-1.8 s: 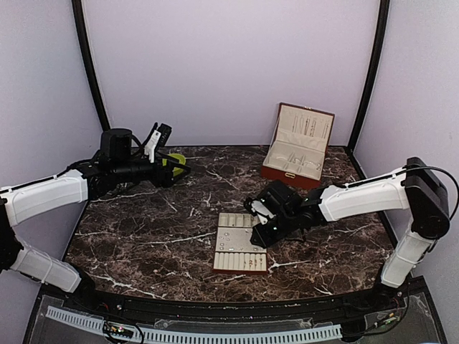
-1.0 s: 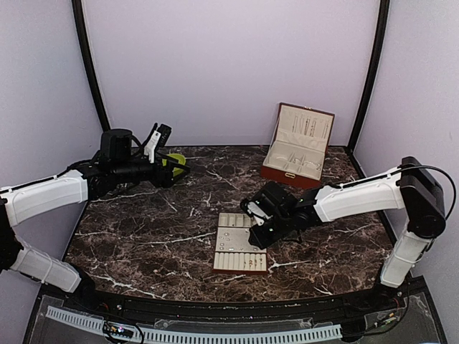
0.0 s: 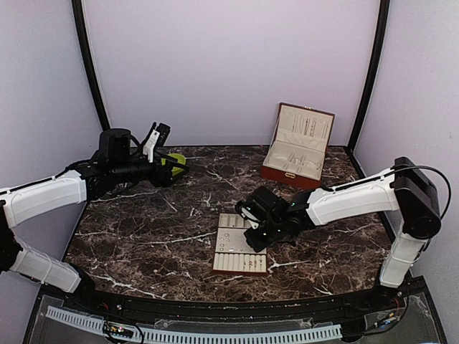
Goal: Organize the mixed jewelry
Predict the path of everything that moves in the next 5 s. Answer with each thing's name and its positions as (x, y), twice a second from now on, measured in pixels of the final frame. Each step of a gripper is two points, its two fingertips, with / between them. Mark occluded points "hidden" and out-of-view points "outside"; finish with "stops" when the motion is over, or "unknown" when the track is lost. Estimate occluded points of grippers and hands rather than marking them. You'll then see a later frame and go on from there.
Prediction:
round silver earring: (247, 244) (248, 245) (248, 245) (248, 237) (242, 200) (241, 193) (240, 191) (240, 192) (240, 195) (239, 199) (237, 204)
robot's left gripper: (177, 161)/(188, 169) (176, 161)/(188, 169) (176, 161)/(188, 169) (179, 165)/(190, 172) (220, 196)/(227, 205) (233, 203)/(240, 209) (239, 198)/(244, 202) (244, 198)/(244, 198) (243, 202)/(243, 202) (237, 205)/(237, 205) (236, 210)/(236, 210)
robot's right gripper: (248, 244)/(252, 241) (249, 245)/(252, 243) (252, 248)/(256, 245) (249, 240)/(253, 238) (243, 199)/(247, 198) (243, 191)/(247, 191) (242, 191)/(246, 191) (241, 191)/(245, 191) (237, 191)/(252, 191) (244, 193)/(250, 194) (236, 204)/(239, 204)

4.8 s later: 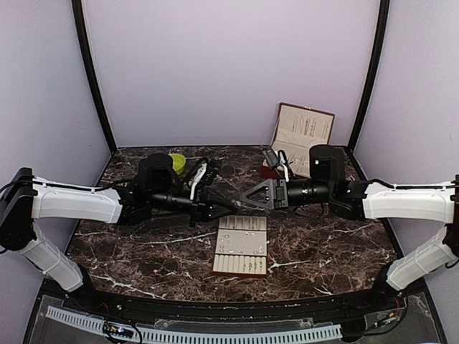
round silver earring: (237, 204) (237, 204) (236, 205) (235, 204) (238, 209) (243, 230) (244, 244) stops
robot's left gripper: (236, 209)/(236, 209) (236, 210)/(236, 211) (236, 210)/(236, 210) (236, 209)/(236, 210) (222, 193)/(226, 212) (168, 159)/(182, 165) (164, 158)/(179, 163) stops
robot's right gripper: (240, 199)/(243, 200) (235, 205)/(238, 205) (236, 206)/(237, 206) (236, 205)/(237, 205) (242, 204)/(243, 204) (244, 236)/(247, 235) (246, 246)/(248, 245) stops

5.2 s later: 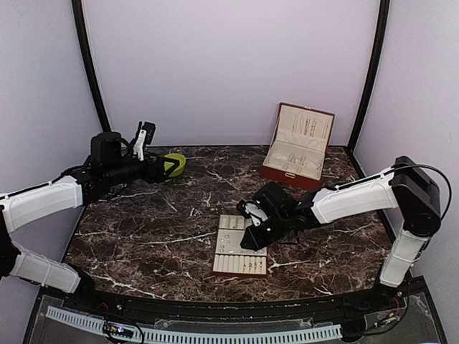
robot's left gripper: (164, 158)/(178, 163) (163, 158)/(178, 163) (163, 158)/(178, 163) (163, 157)/(177, 162) (161, 156)/(176, 161) (159, 157)/(175, 162) (161, 166)/(175, 171) (155, 224)/(168, 225) (151, 260)/(159, 260) (154, 265)/(159, 266) (155, 266)/(158, 266)
robot's right gripper: (242, 246)/(245, 245) (241, 247)/(244, 245) (240, 247)/(243, 246) (236, 248)/(244, 244) (235, 244)/(247, 239) (242, 220)/(257, 217) (265, 201)/(277, 203) (270, 197)/(282, 199) (273, 200)/(284, 201) stops

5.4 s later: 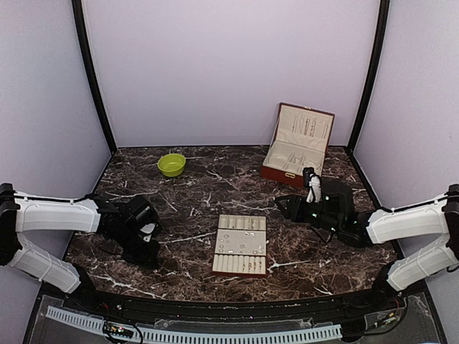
small stud earring: (156, 271) (177, 233) (202, 196) (230, 172) (236, 174) (238, 174) (238, 174) (237, 172) stops
robot's left gripper: (156, 266)/(157, 266) (170, 237)/(170, 237) (202, 192)/(202, 192) (230, 174)/(231, 174) stops
robot's right gripper: (276, 199)/(287, 201) (283, 193)/(294, 196) (288, 184)/(296, 186) (261, 174)/(263, 172) (243, 179)/(244, 176) (239, 179)/(239, 176) (237, 178)/(238, 176) stops

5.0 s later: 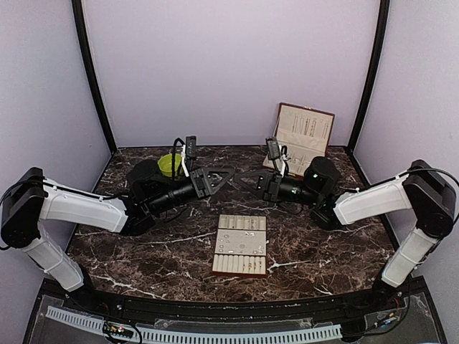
small stud earring: (235, 171) (234, 173) (226, 184) (236, 217) (241, 224) (243, 226) (244, 225) (243, 218) (236, 212) (234, 208) (232, 206)
robot's left gripper: (233, 172)/(233, 172) (226, 175)/(231, 172) (218, 180)/(224, 184) (233, 205)/(234, 218) (239, 216)/(240, 225) (243, 224)/(243, 229) (243, 227)/(243, 228) (239, 219)/(239, 219) (232, 212)/(233, 212) (232, 207)/(232, 207) (232, 207)/(232, 207)
robot's right gripper: (234, 179)/(234, 178) (242, 185)/(242, 184) (248, 198)/(249, 198) (247, 221)/(248, 220) (245, 225)/(246, 225) (245, 228)/(246, 227) (245, 230)/(246, 229) (250, 210)/(256, 208) (243, 205)/(248, 206) (233, 207)/(235, 208) (232, 205)/(233, 206)

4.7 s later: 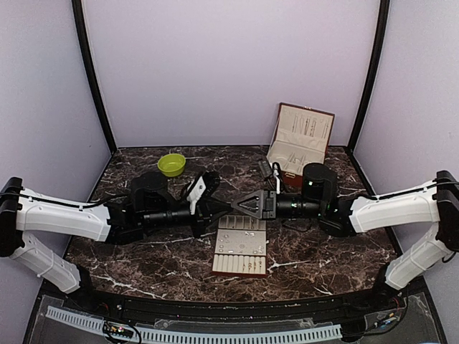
small stud earring: (232, 206) (232, 206) (239, 216) (244, 229) (245, 242) (245, 247) (245, 247) (245, 247) (245, 246) (244, 244) (243, 242)
robot's left gripper: (232, 208)/(232, 208) (232, 207)/(232, 207) (225, 199)/(232, 217) (186, 167)/(197, 178) (174, 160)/(186, 170) (175, 161)/(187, 171) stops
robot's right gripper: (231, 206)/(233, 206) (232, 205)/(233, 205) (240, 207)/(242, 207) (247, 230)/(249, 229) (246, 242)/(249, 241) (247, 246)/(250, 245) (245, 246)/(248, 245) (246, 246)/(249, 244) (245, 247)/(249, 245) (242, 250)/(252, 244) (244, 240)/(252, 236)

